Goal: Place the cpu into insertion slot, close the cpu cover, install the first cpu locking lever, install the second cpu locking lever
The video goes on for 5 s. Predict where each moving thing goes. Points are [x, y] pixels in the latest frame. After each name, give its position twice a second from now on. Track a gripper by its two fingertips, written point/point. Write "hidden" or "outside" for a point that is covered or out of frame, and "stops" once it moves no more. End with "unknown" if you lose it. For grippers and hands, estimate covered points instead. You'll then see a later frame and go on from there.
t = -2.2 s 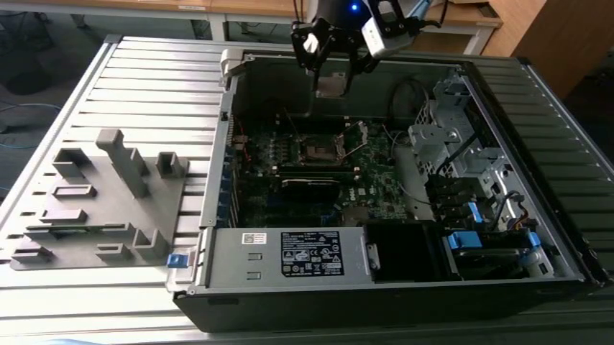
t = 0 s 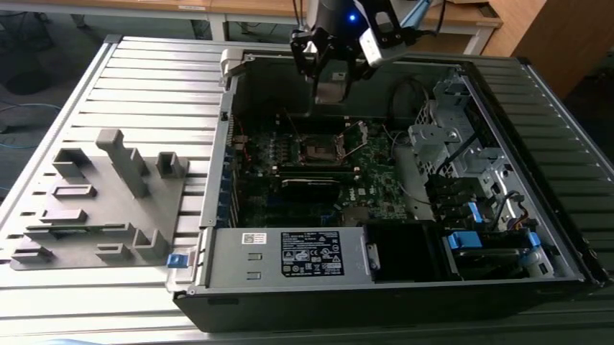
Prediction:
silver cpu chip: [330, 93] [330, 94] [330, 95] [329, 97] [329, 99] [329, 101] [328, 101] [328, 103] [328, 105] [328, 106] [327, 110]
gripper: [342, 96]/[317, 95] [342, 97]/[317, 97] [342, 97]/[317, 97] [342, 99]/[317, 98] [341, 101]/[317, 100] [341, 103]/[316, 102] [341, 103]/[316, 102] [341, 103]/[316, 102] [341, 104]/[316, 103] [340, 107]/[316, 106] [340, 110]/[316, 110]

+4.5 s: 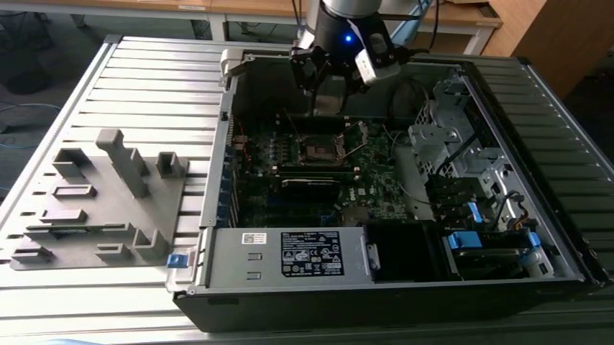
silver cpu chip: [328, 106] [327, 110] [327, 112] [326, 114] [326, 115] [326, 116] [326, 117] stops
gripper: [340, 107]/[316, 106] [340, 110]/[316, 110] [340, 111]/[315, 110] [339, 114]/[315, 113] [339, 115]/[315, 115] [339, 115]/[315, 115] [338, 117]/[315, 116] [338, 120]/[315, 119] stops

